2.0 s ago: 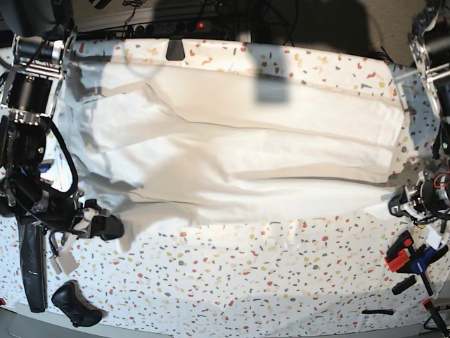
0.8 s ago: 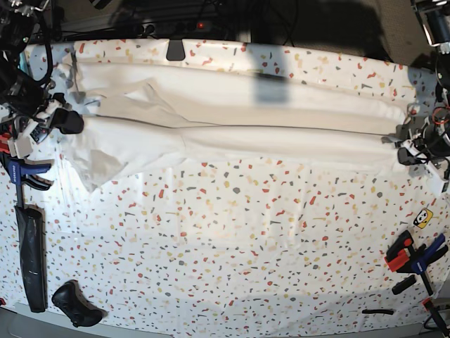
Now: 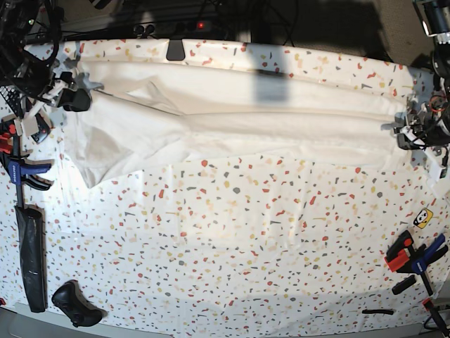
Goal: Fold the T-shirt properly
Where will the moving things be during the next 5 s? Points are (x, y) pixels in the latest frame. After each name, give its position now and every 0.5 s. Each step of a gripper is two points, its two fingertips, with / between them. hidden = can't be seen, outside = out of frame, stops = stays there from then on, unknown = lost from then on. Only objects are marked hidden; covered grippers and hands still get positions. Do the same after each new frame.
white T-shirt: (221, 117) (221, 117) (221, 117) (221, 117) (215, 115) (206, 115) (193, 115) (169, 115) (166, 114) (164, 114) (162, 113)
robot's left gripper: (407, 143)/(396, 143) (408, 147)/(392, 147) (396, 130)/(383, 132) (382, 127)/(380, 128) (377, 125)/(374, 125) (359, 146)/(356, 145) (325, 143)/(321, 142) (235, 135)/(231, 133) (202, 125)/(198, 122) (188, 129)/(183, 126) (180, 127)/(166, 117)
robot's right gripper: (87, 116)/(79, 118) (89, 116)/(78, 118) (89, 116)/(78, 118) (88, 130)/(77, 132) (108, 137)/(97, 141) (127, 136)/(115, 139) stops

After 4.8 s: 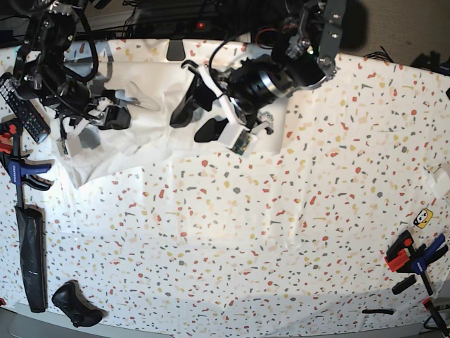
white T-shirt: (162, 113) (162, 113) (162, 113) (162, 113) (162, 113) (162, 113) (163, 123) (163, 132) (167, 140) (173, 148) (175, 155)
robot's left gripper: (188, 134)/(167, 119) (214, 129)/(213, 129) (247, 113)/(247, 113) (245, 109)/(245, 109) (245, 109)/(245, 109) (245, 109)/(245, 109) (245, 109)/(245, 109) (240, 108)/(240, 108) (212, 112)/(212, 111) (251, 141)/(251, 141) (254, 101)/(254, 101)
robot's right gripper: (129, 133)/(117, 137) (129, 134)/(117, 137) (113, 142)/(102, 144) (60, 120)/(46, 121) (56, 124)/(45, 120) (66, 126)/(54, 122) (79, 132)/(78, 131) (70, 177)/(69, 177) (101, 213)/(99, 213) (126, 234)/(124, 235) (126, 235)/(125, 236)

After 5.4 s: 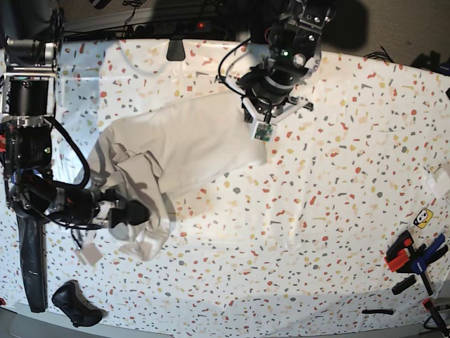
white T-shirt: (174, 159) (195, 161) (209, 162) (213, 161) (215, 159) (215, 158) (215, 157) (215, 157) (215, 157) (222, 152) (231, 146)
robot's left gripper: (241, 109)/(241, 109) (236, 109)/(236, 109) (237, 112)/(237, 112) (282, 132)/(282, 132) (300, 140)/(300, 140) (300, 142)/(300, 142) (228, 139)/(228, 139) (207, 157)/(207, 157) (217, 173)/(217, 173) (231, 140)/(230, 140) (272, 112)/(272, 112)
robot's right gripper: (149, 221)/(147, 222) (230, 195)/(229, 197) (252, 160)/(250, 162) (253, 159)/(248, 164) (263, 133)/(262, 135) (277, 140)/(272, 156) (200, 229)/(194, 234) (179, 214)/(174, 218) (153, 228)/(147, 231) stops

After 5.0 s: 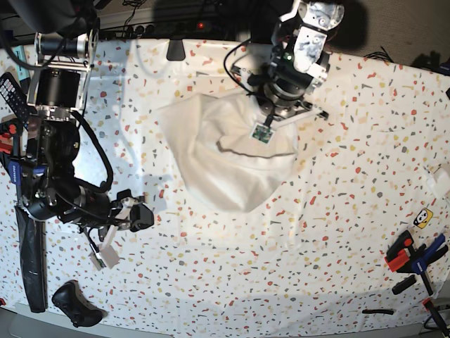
white T-shirt: (231, 146) (252, 135) (253, 135) (254, 135) (261, 141) (267, 150) (267, 172) (261, 181) (261, 184) stops
robot's left gripper: (272, 112)/(272, 112) (300, 135)/(300, 135) (258, 115)/(258, 115) (233, 99)/(233, 99) (236, 102)/(236, 102) (251, 131)/(251, 131) (259, 158)/(259, 158) (270, 189)/(270, 188) (285, 207)/(285, 207) (304, 199)/(304, 199) (316, 156)/(316, 156)
robot's right gripper: (153, 228)/(147, 231) (156, 229)/(150, 232) (171, 229)/(166, 232) (227, 193)/(222, 197) (243, 203)/(239, 207) (237, 179)/(233, 183) (245, 154)/(241, 157) (250, 153)/(246, 156) (242, 176)/(238, 181) (195, 223)/(190, 226) (243, 204)/(239, 206)

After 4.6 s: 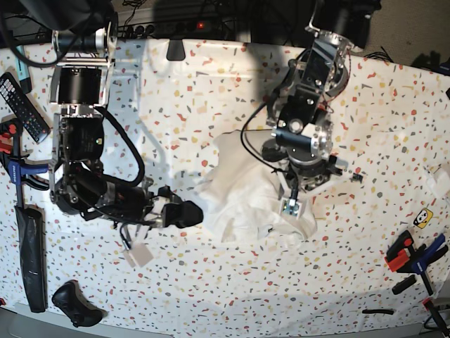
robot's left gripper: (310, 187)/(310, 187) (317, 149)/(317, 149) (323, 132)/(323, 132) (336, 120)/(336, 120) (339, 116)/(339, 116) (358, 114)/(358, 114) (385, 58)/(385, 58) (373, 7)/(373, 7) outside outside outside
robot's right gripper: (205, 223)/(201, 225) (244, 200)/(240, 202) (252, 221)/(248, 223) (179, 209)/(174, 211) (124, 157)/(119, 159) (105, 115)/(100, 117) (88, 70)/(83, 71) (104, 21)/(99, 22) outside outside (166, 11)/(162, 13)

